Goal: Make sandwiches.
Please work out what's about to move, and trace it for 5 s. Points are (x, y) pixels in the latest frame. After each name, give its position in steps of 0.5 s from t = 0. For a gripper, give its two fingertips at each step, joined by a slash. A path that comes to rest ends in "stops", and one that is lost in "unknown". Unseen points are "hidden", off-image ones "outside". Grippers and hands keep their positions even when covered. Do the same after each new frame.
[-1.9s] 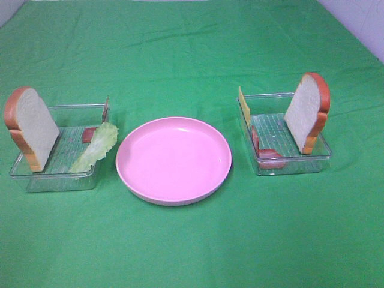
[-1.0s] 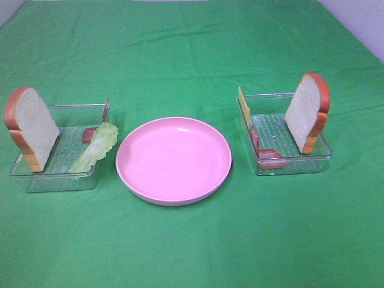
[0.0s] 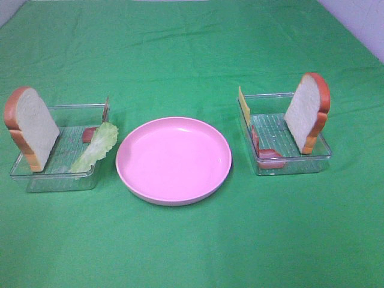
white bread slice: (32, 128) (32, 128) (32, 128) (32, 128) (32, 128) (34, 128) (25, 104) (30, 62) (87, 52) (158, 100) (183, 138)
left gripper: outside outside outside (1, 102)/(44, 103) (3, 113)/(46, 113) (10, 119)/(43, 119) (7, 97)/(26, 96) (1, 51)/(22, 45) (51, 39)/(76, 31) (128, 93)/(153, 87) (158, 131)/(181, 126)

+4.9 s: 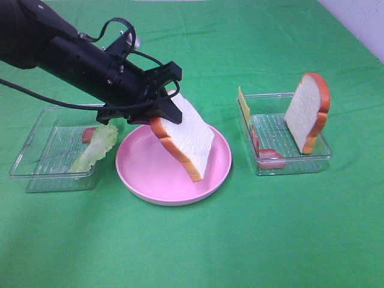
white bread slice: (182, 134) (186, 147) (182, 155) (173, 162) stops
green lettuce leaf: (96, 148) (96, 148) (96, 148) (96, 148) (96, 148) (96, 148) (96, 148) (95, 148) (93, 149) (87, 151) (94, 147)
left gripper: (157, 128)/(181, 122) (160, 139)/(183, 135) (146, 143)/(191, 132) (135, 117)/(171, 112) (107, 121)/(147, 126) (78, 127)/(123, 142) (69, 136)/(114, 155) (77, 141)/(116, 158) (84, 143)/(111, 156) (91, 146)/(101, 151) (99, 144)/(103, 146)

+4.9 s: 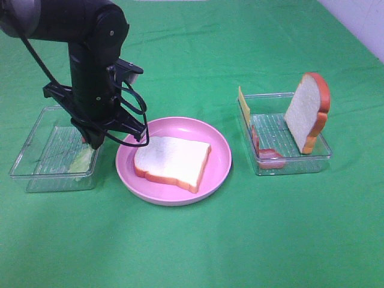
green lettuce leaf: (86, 150) (144, 129) (196, 116) (194, 149) (174, 153) (167, 155) stops
left gripper: (92, 147)/(97, 149) (141, 123)/(145, 124) (183, 108)/(187, 108) (178, 140)/(182, 140) (152, 138)/(171, 141) (134, 116)/(173, 123) (111, 98)/(156, 106) (81, 97)/(127, 101) (71, 104)/(112, 106) (79, 114)/(108, 116) (93, 111)/(102, 111)

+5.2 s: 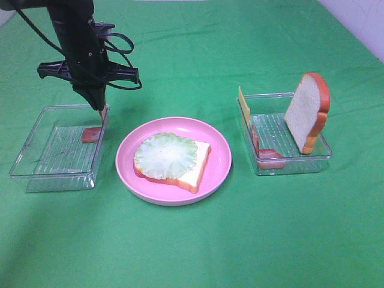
bacon strip: (98, 125) (106, 94) (156, 87) (202, 119) (182, 140) (168, 150) (164, 150) stops
left gripper: (97, 110)/(101, 110) (98, 78)/(104, 78) (141, 69)/(147, 68) (185, 100)/(191, 99) (161, 121)/(168, 120) (140, 123)/(168, 126) (106, 52)/(152, 55) outside outside outside outside

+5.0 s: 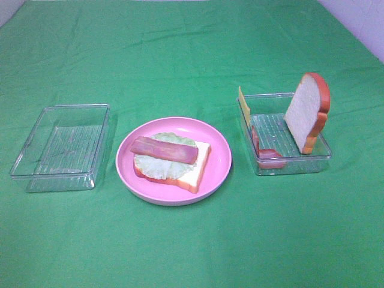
bacon strip: (265, 152) (265, 152) (265, 152) (265, 152) (265, 152) (265, 152) (265, 152) (265, 152) (266, 152) (261, 137) (224, 123)
right gripper: outside outside (369, 98)/(380, 107) (303, 72)/(338, 78) (236, 116)/(270, 112) (240, 136)/(272, 129) (243, 140)/(268, 134) (247, 142)/(267, 135) (255, 142)/(264, 139) (258, 125)/(262, 123) (226, 107)/(230, 106)

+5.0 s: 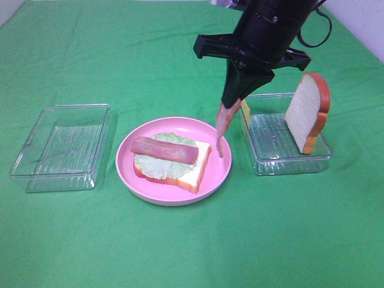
bacon strip: (224, 123) (168, 104) (109, 128) (142, 147) (157, 156) (160, 158) stops
right gripper: (226, 107)/(230, 106) (167, 78)/(171, 78) (107, 106)/(111, 106) (155, 136)/(158, 135) (169, 145)/(194, 146) (185, 137)/(216, 137) (204, 124)/(233, 122) (223, 110)/(251, 107) (228, 108)/(254, 104) (232, 111)/(252, 107) (239, 114)/(247, 112)

